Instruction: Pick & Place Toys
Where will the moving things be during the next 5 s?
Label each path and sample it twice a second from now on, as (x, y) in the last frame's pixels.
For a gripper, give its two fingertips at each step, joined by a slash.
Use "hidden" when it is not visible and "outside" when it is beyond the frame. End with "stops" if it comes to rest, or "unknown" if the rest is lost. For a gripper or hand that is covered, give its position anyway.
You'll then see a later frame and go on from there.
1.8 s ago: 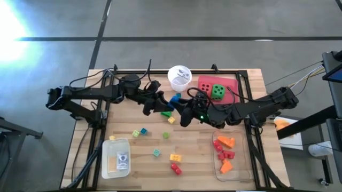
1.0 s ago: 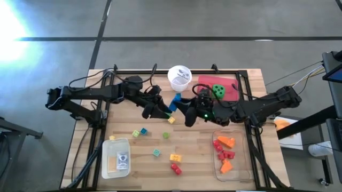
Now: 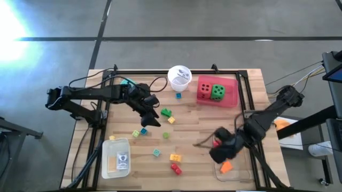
orange stepped toy block: (226, 166) hidden hidden hidden hidden (221, 159) stops
robot's left gripper: (158, 118)/(160, 126) (158, 115)/(161, 123) (158, 109)/(163, 118) (158, 109)/(163, 117) (158, 109)/(163, 117) (158, 109)/(163, 117) (158, 109)/(163, 117) (156, 108)/(163, 115) (142, 113)/(150, 122) (141, 121)/(149, 130) (141, 128)/(149, 137)
robot's right gripper: (216, 156)/(220, 153) (228, 168)/(229, 164) (230, 171)/(228, 167) (234, 175)/(231, 171) (233, 174)/(231, 170) (233, 174)/(231, 170) (234, 177)/(230, 167) (236, 177)/(232, 164) (240, 178)/(236, 163) (231, 169)/(233, 154) (220, 159)/(225, 146)

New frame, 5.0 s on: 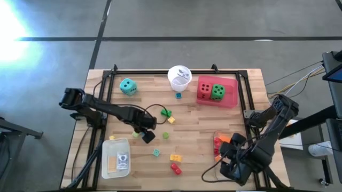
square teal-blue toy block: hidden hidden hidden hidden (169, 130) (174, 116) (174, 113) (174, 111) (175, 113) (178, 121) (181, 129)
robot's left gripper: (141, 128)/(149, 137) (142, 128)/(148, 136) (143, 131)/(147, 136) (145, 133)/(148, 136) (168, 129)/(170, 132) (178, 115)/(177, 116) (178, 112)/(176, 113) (178, 112)/(176, 112) (178, 111)/(176, 111) (179, 110)/(175, 112) (177, 116)/(177, 118)
robot's right gripper: (220, 160)/(225, 146) (218, 157)/(223, 144) (218, 156)/(223, 143) (215, 154)/(222, 142) (201, 132)/(209, 118) (184, 115)/(192, 98) (175, 122)/(180, 105) (172, 115)/(176, 102) (172, 111)/(174, 105) (171, 114)/(173, 108) (180, 133)/(180, 127)

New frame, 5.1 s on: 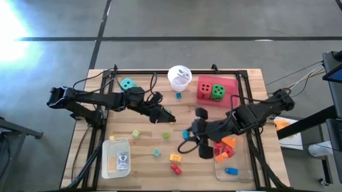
square teal-blue toy block: (186, 134) (209, 146) hidden hidden hidden hidden hidden hidden hidden hidden hidden
robot's left gripper: (175, 118)/(176, 121) (158, 118)/(164, 123) (153, 116)/(159, 123) (152, 116)/(159, 123) (152, 116)/(159, 122) (152, 116)/(159, 122) (151, 116)/(158, 123) (143, 115)/(152, 121) (135, 120)/(143, 129) (129, 122)/(137, 131) (132, 129)/(139, 139)
robot's right gripper: (186, 139)/(185, 133) (211, 149)/(211, 143) (227, 164)/(228, 159) (230, 166)/(231, 162) (232, 164)/(233, 160) (231, 164)/(232, 160) (231, 166)/(232, 160) (230, 172)/(232, 160) (231, 176)/(231, 163) (230, 175)/(231, 161) (228, 174)/(229, 160)

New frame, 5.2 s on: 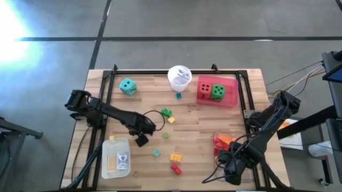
light green toy block: hidden hidden hidden (166, 134) (173, 126) (176, 119) (179, 113) (182, 112) (182, 113) (184, 118) (193, 126)
robot's left gripper: (133, 130)/(139, 139) (135, 135)/(138, 140) (139, 136)/(141, 140) (166, 134)/(167, 136) (177, 128)/(176, 128) (179, 119)/(178, 120) (184, 118)/(183, 118) (185, 115)/(185, 115) (186, 115)/(184, 115) (185, 116)/(182, 119) (171, 122)/(171, 128)
robot's right gripper: (228, 174)/(229, 160) (228, 174)/(230, 160) (221, 169)/(224, 156) (199, 142)/(204, 127) (184, 132)/(188, 115) (180, 125)/(185, 108) (177, 121)/(182, 104) (178, 115)/(182, 105) (179, 112)/(181, 107) (180, 121)/(181, 115) (191, 132)/(191, 126)

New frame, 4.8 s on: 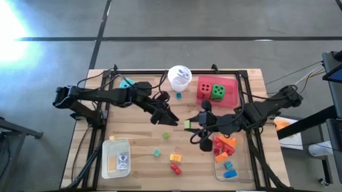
light green toy block: (188, 124) (202, 129) (217, 140) hidden hidden hidden hidden hidden hidden hidden hidden
robot's left gripper: (179, 121)/(177, 125) (157, 116)/(162, 123) (143, 114)/(150, 122) (142, 113)/(150, 121) (142, 112)/(150, 120) (142, 112)/(150, 120) (143, 112)/(150, 120) (143, 112)/(150, 120) (143, 112)/(151, 120) (131, 114)/(141, 121) (122, 125)/(128, 136)
robot's right gripper: (185, 129)/(185, 123) (201, 134)/(201, 129) (217, 143)/(218, 139) (232, 165)/(232, 160) (234, 167)/(235, 163) (235, 164)/(235, 160) (234, 164)/(234, 160) (234, 163)/(234, 159) (234, 165)/(234, 158) (235, 169)/(236, 157) (232, 170)/(233, 158)

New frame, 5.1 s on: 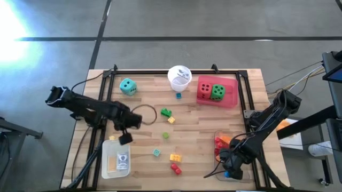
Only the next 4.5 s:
translucent bin with card decks: (116, 158) (120, 160) (124, 161) (129, 161) (134, 159) (134, 156) stops
robot's left gripper: (122, 127)/(126, 139) (116, 131)/(117, 142) (124, 140)/(124, 143) (131, 142)/(132, 142) (139, 137)/(139, 137) (139, 137)/(139, 137) (141, 136)/(141, 137) (141, 135)/(140, 138) (141, 132)/(141, 140) (125, 128)/(126, 139)

